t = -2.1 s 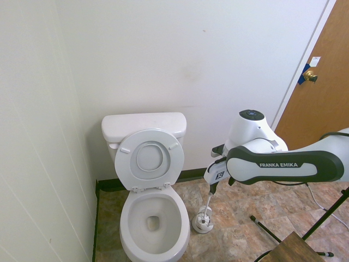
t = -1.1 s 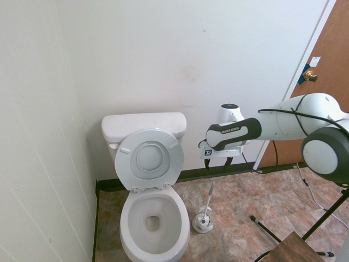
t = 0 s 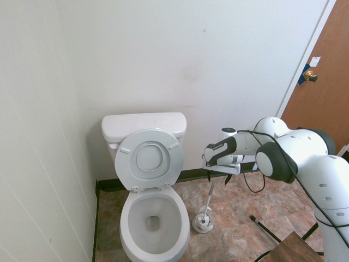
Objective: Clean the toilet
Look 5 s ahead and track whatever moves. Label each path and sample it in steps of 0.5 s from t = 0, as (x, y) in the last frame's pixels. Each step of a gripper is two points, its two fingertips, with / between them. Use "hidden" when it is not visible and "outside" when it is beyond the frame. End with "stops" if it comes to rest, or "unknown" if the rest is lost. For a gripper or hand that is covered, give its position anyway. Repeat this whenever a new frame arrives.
white toilet brush: (206, 209) (206, 209) (206, 209) (206, 209) (206, 209) (207, 209) (207, 208) (209, 211) (211, 210) (222, 204) (218, 195)
robot gripper: (209, 182)/(225, 185) (205, 185)/(220, 188) (204, 188)/(218, 191) (206, 189)/(216, 190) (208, 189)/(215, 190) (210, 189)/(215, 190) (211, 189)/(214, 189) (215, 195)/(219, 196) (218, 196)/(222, 197) (230, 186)/(235, 187) (228, 178)/(232, 180)

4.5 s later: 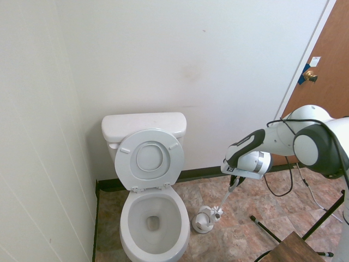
white toilet brush: (223, 203) (217, 194) (210, 188) (186, 195) (165, 202) (155, 203) (153, 204) (150, 206) (146, 208) (151, 215) (161, 224)
robot gripper: (231, 186)/(236, 187) (227, 178)/(232, 179) (222, 172)/(226, 174) (202, 180)/(206, 181) (175, 188)/(180, 189) (158, 190)/(162, 191) (152, 189)/(156, 190) (147, 191)/(152, 192) (143, 194)/(147, 195) (149, 202)/(154, 202) (161, 211)/(165, 211)

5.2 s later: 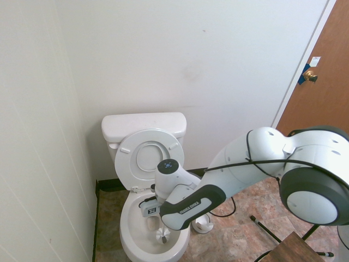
white toilet brush: (165, 227) (173, 213) (161, 203) (149, 205) (146, 216) (160, 208) (176, 191) (202, 176) (217, 178) (219, 189) (214, 200)
robot gripper: (165, 214)/(170, 215) (175, 198)/(180, 199) (161, 188)/(165, 188) (147, 190)/(151, 191) (143, 202)/(147, 203) (160, 194)/(164, 195) (181, 177)/(185, 178) (209, 161)/(214, 163) (223, 161)/(228, 163) (223, 172)/(227, 173) (219, 183)/(223, 184)

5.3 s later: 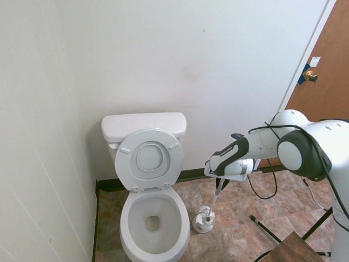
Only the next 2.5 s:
robot gripper: (216, 189)/(221, 190) (215, 190)/(219, 191) (212, 190)/(216, 191) (209, 189)/(213, 191) stops

